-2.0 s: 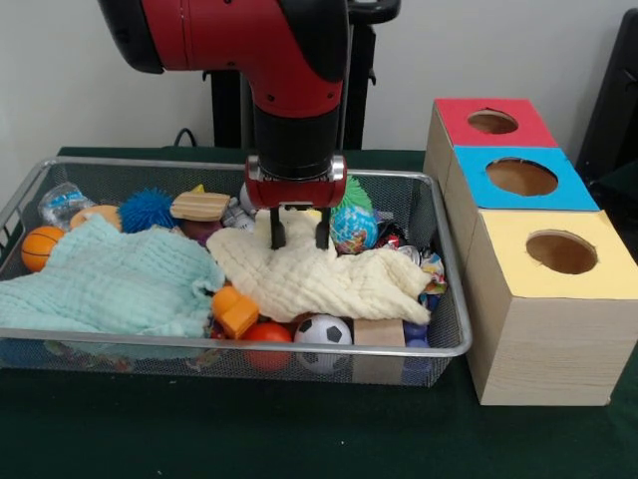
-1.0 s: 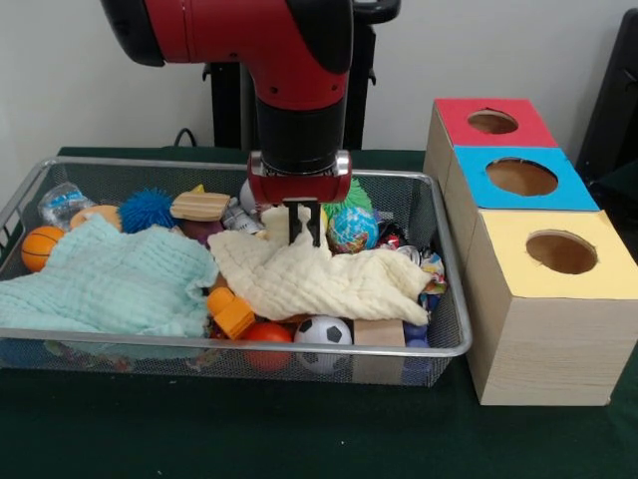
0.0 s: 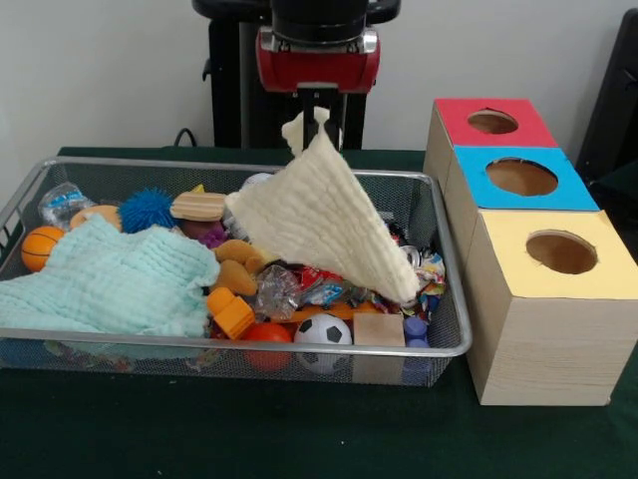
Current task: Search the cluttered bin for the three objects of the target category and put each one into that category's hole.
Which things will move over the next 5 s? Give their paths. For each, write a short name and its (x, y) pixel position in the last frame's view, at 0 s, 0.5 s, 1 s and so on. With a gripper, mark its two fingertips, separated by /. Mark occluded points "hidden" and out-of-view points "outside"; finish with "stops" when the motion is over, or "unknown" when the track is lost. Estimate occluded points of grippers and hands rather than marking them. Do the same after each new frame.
cream cloth: (321, 210) (360, 171) (397, 139) (404, 127) (404, 125) (397, 139) (370, 196) stops
gripper: (316, 155)/(316, 155) (361, 97)/(361, 97) (410, 54)/(410, 54) (416, 48)/(416, 48) (412, 48)/(412, 48) (431, 48)/(394, 49) (430, 48)/(393, 50) (414, 66)/(377, 67) (372, 110)/(336, 110) (314, 149)/(277, 149) (257, 189)/(220, 187)

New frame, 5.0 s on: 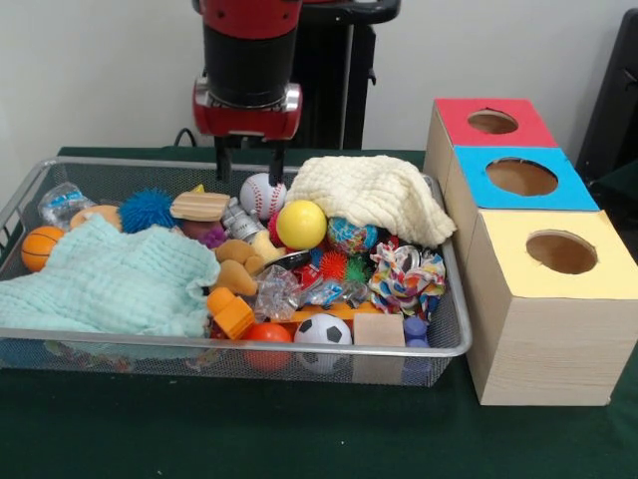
gripper: (257, 189)/(220, 187) (227, 227)/(190, 225) (231, 252)/(195, 251) (243, 260)/(207, 261) (253, 258)/(216, 259) (252, 217)/(213, 217) (258, 201)/(219, 200) (271, 208)/(233, 209) (297, 225)/(257, 227) (300, 235)/(256, 236) (283, 249)/(237, 249)

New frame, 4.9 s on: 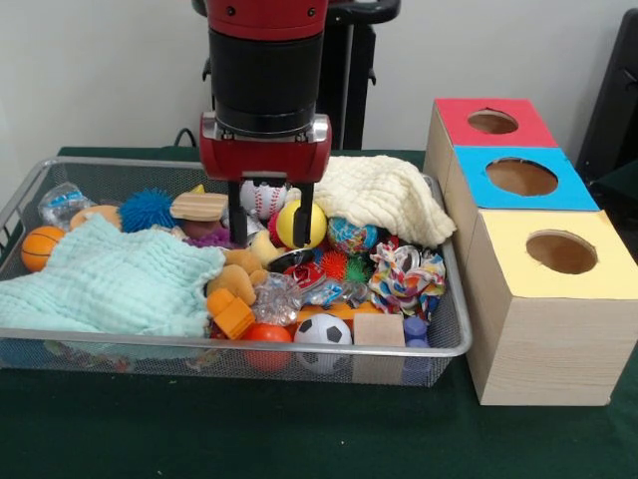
brown plush monkey: (236, 276) (236, 276) (236, 276) (236, 276) (236, 276) (237, 276) (238, 274) (240, 268) (246, 261) (256, 255) (262, 251)
gripper: (286, 246)/(241, 245) (272, 266)/(227, 265) (266, 278)/(223, 278) (243, 283)/(201, 282) (222, 287)/(180, 285) (228, 296)/(188, 295) (230, 297)/(190, 296) (233, 287)/(194, 285) (243, 263)/(205, 262) (262, 251)/(225, 251) (271, 243)/(235, 243)

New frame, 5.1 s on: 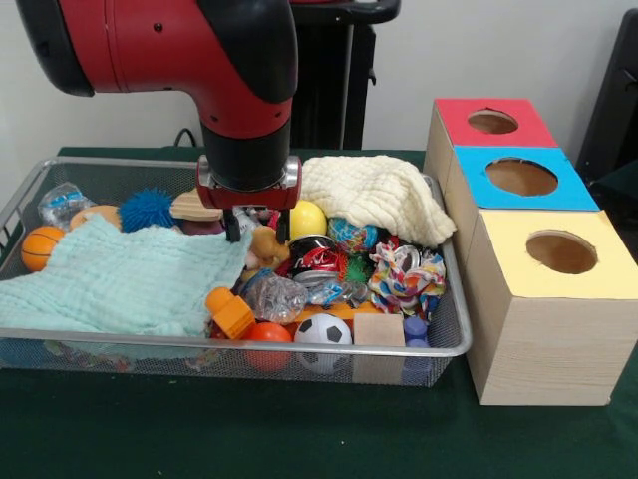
gripper: (271, 243)/(235, 243) (272, 242)/(236, 243) (278, 237)/(243, 238) (299, 216)/(265, 218) (314, 200)/(280, 202) (311, 200)/(277, 202) (287, 209)/(252, 210) (259, 192)/(222, 191) (246, 192)/(208, 190) (243, 204)/(205, 202) (242, 228)/(206, 228)

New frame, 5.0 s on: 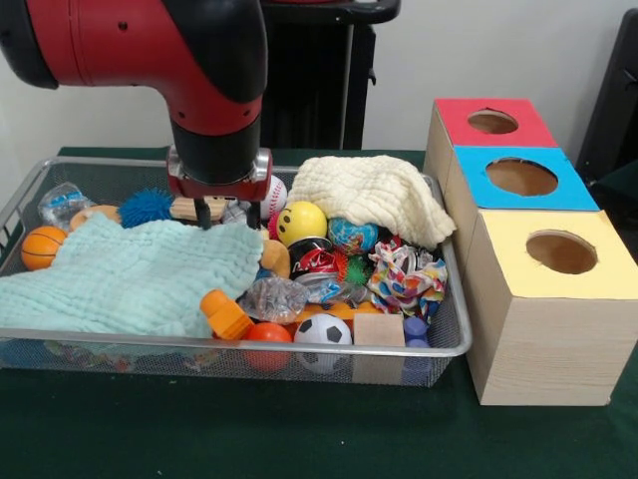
brown plush monkey: (263, 256) (262, 252) (262, 252) (262, 252) (251, 244) (236, 230) (229, 237) stops
gripper: (242, 232)/(207, 231) (241, 237)/(214, 237) (228, 238)/(228, 238) (224, 236)/(224, 236) (211, 212)/(211, 212) (191, 190)/(191, 190) (183, 197)/(183, 197) (184, 198)/(184, 198) (185, 198)/(185, 198) (185, 198)/(185, 198) (188, 193)/(188, 193)

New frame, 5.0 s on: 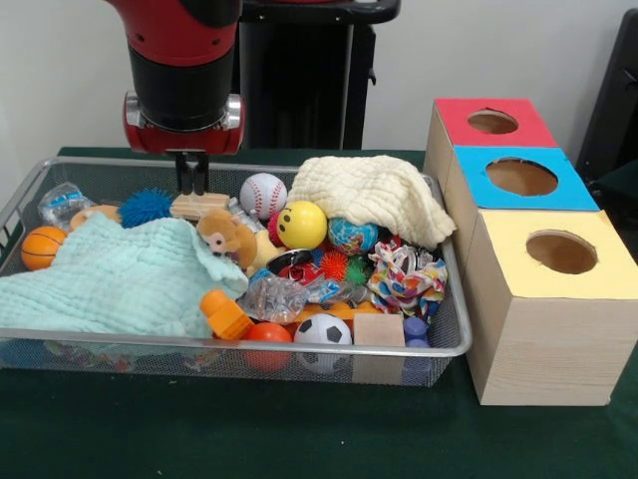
brown plush monkey: (227, 237) (233, 184) (292, 134) (370, 100) (437, 72) (475, 48) (492, 71) (494, 81) (494, 88) (496, 113) (484, 79)
gripper: (188, 193)/(188, 193) (236, 124)/(236, 124) (299, 73)/(299, 73) (375, 40)/(375, 40) (450, 14)/(450, 14) outside (505, 14)/(505, 14) (516, 64)/(516, 64) (513, 92)/(513, 92) (505, 89)/(505, 89) (494, 33)/(494, 33)

